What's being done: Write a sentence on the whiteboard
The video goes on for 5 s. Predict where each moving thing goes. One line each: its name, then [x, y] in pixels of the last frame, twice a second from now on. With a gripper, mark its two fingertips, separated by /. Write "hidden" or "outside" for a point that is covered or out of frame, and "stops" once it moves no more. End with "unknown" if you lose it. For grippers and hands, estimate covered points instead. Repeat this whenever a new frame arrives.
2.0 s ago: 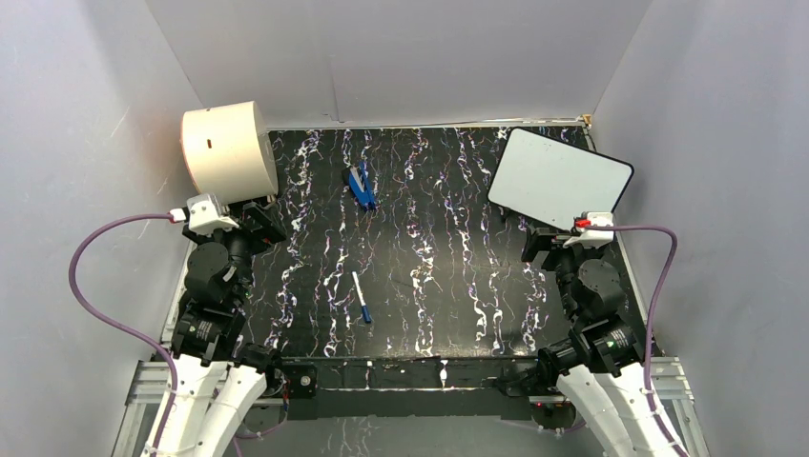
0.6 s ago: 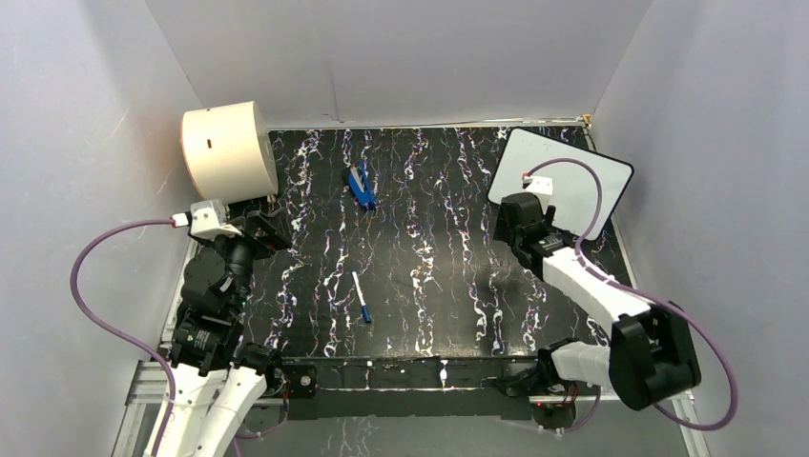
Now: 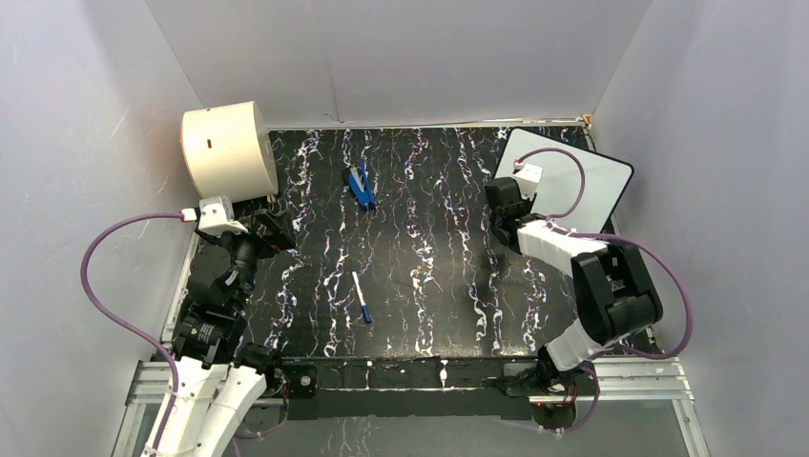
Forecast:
black-framed whiteboard: [560, 182] [560, 182] [554, 181] [544, 180] [487, 189] [455, 200] [448, 204] stops
robot's left gripper: [250, 216]/[288, 208] [251, 216]/[290, 208] [254, 216]/[292, 209] [254, 215]/[293, 209] [257, 215]/[296, 209] [262, 216]/[300, 210] [288, 225]/[322, 221] [308, 250]/[337, 242] [331, 279]/[360, 273] [347, 284]/[366, 282] [354, 290]/[363, 290]
robot's right gripper: [505, 211]/[518, 215] [501, 210]/[512, 214] [506, 209]/[511, 211] [496, 213]/[499, 213] [451, 235]/[454, 234] [431, 250]/[433, 249] [426, 254]/[428, 253] [422, 260]/[432, 256] [423, 262]/[446, 254] [433, 256]/[465, 247] [438, 255]/[471, 246]

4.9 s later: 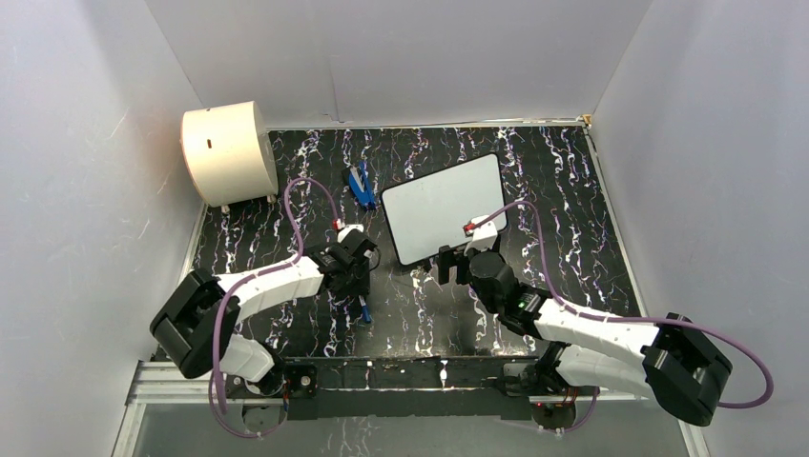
black-framed whiteboard: [444, 208] [444, 208] [444, 208] [443, 208] [439, 209] [424, 210] stops
white marker: [360, 294] [355, 295] [350, 297] [347, 297] [343, 295] [341, 287] [356, 276] [370, 265] [380, 265] hidden hidden
blue marker cap: [367, 314] [354, 314] [347, 316] [344, 317] [341, 316] [338, 307] [343, 296] [349, 284] hidden hidden hidden
robot's left gripper: [353, 289]/[364, 289] [354, 290]/[356, 290] [346, 291]/[349, 291] [348, 290]/[351, 290] [343, 288]/[345, 288] [342, 277]/[344, 277] [355, 270]/[358, 271] [370, 263]/[372, 265] [386, 260]/[387, 262] [396, 265]/[397, 268] [401, 268]/[401, 271]
robot's right gripper: [438, 255]/[470, 247] [436, 258]/[470, 249] [423, 267]/[453, 255] [425, 269]/[442, 262] [424, 266]/[424, 266] [407, 269]/[410, 267] [397, 264]/[413, 253] [406, 259]/[424, 247] [400, 257]/[412, 249] [398, 263]/[407, 258] [399, 265]/[404, 261]

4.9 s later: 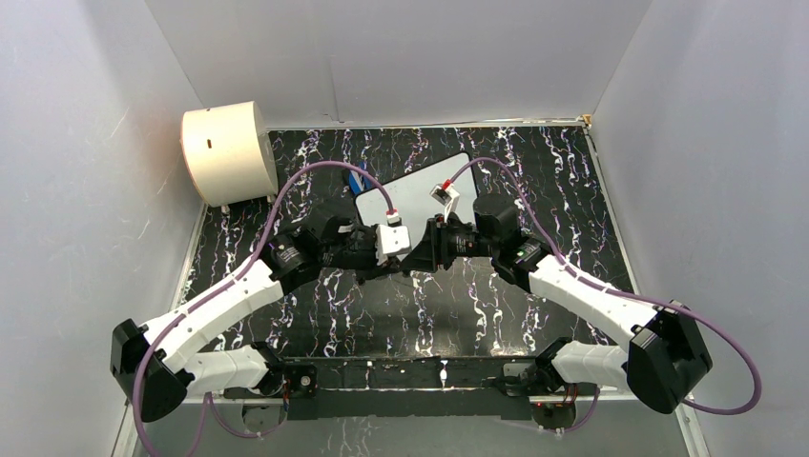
robot's left gripper: [401, 266]/[401, 269] [401, 269]/[402, 272] [401, 266]/[401, 269] [402, 268]/[403, 271] [398, 260]/[400, 268] [381, 250]/[388, 275] [384, 256]/[388, 276] [388, 267]/[389, 272] stops

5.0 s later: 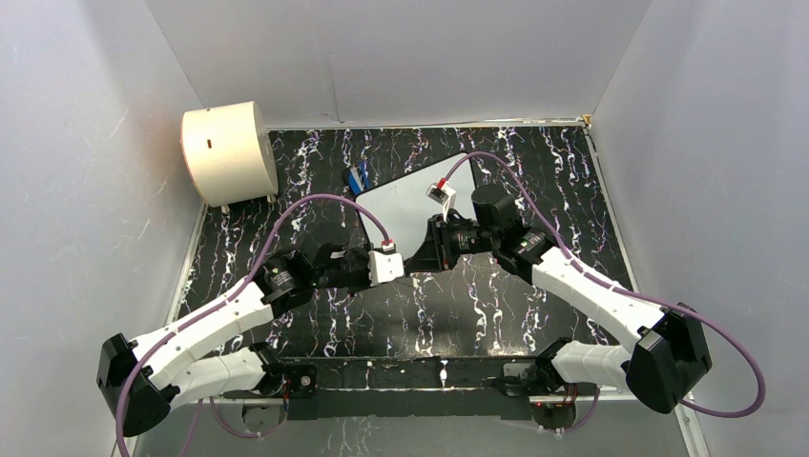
white marker: hidden hidden hidden [415, 270] [432, 267] [449, 258] [467, 248] [479, 241] [479, 242] [479, 243] [475, 247]
robot's left gripper: [389, 270]/[389, 275] [389, 271]/[390, 276] [391, 270]/[392, 275] [397, 266]/[397, 271] [380, 260]/[381, 265] [361, 238]/[364, 242] [333, 234]/[338, 235] [324, 256]/[328, 256] [323, 258]/[327, 258] [322, 258]/[328, 257] [310, 246]/[328, 244]
robot's right gripper: [404, 267]/[406, 265] [405, 268]/[406, 267] [409, 269]/[410, 268] [419, 267]/[420, 265] [437, 267]/[439, 265] [461, 255]/[464, 252] [479, 244]/[482, 242] [483, 245]/[485, 243] [483, 246]/[486, 244] [482, 247]/[485, 245] [478, 250]/[481, 248]

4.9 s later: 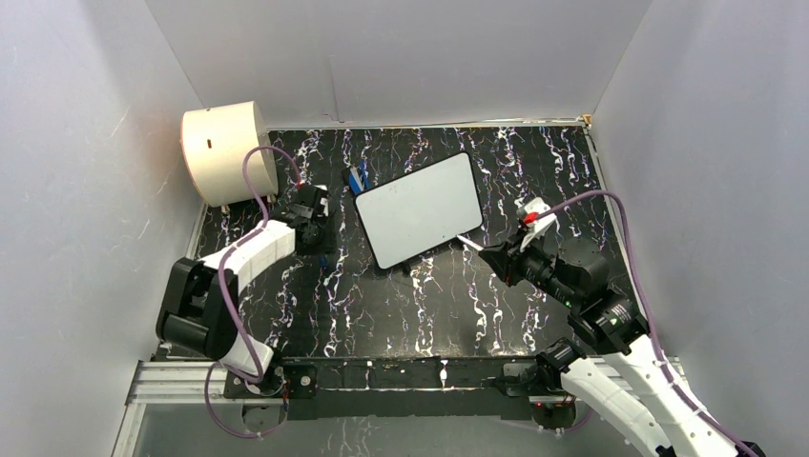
white marker: [477, 247] [466, 247] [452, 243] [436, 245] [428, 243] [419, 237] [412, 231] hidden hidden hidden hidden
robot's left gripper: [314, 251]/[329, 250] [288, 217]/[317, 209] [308, 197]/[331, 194] [322, 190]/[340, 189] [333, 188]/[347, 190] [354, 191]/[363, 195] [365, 191]/[370, 194] [372, 196]/[372, 197] [371, 198]/[371, 198] [374, 203]/[374, 204] [374, 204]/[374, 204]
robot's right gripper: [479, 250]/[482, 248] [468, 250]/[470, 248] [452, 242]/[455, 241] [438, 248]/[441, 246] [431, 243]/[434, 241] [418, 238]/[421, 236] [410, 232]/[413, 229] [408, 232]/[411, 230] [404, 240]/[406, 237] [398, 242]/[400, 239] [385, 231]/[388, 229]

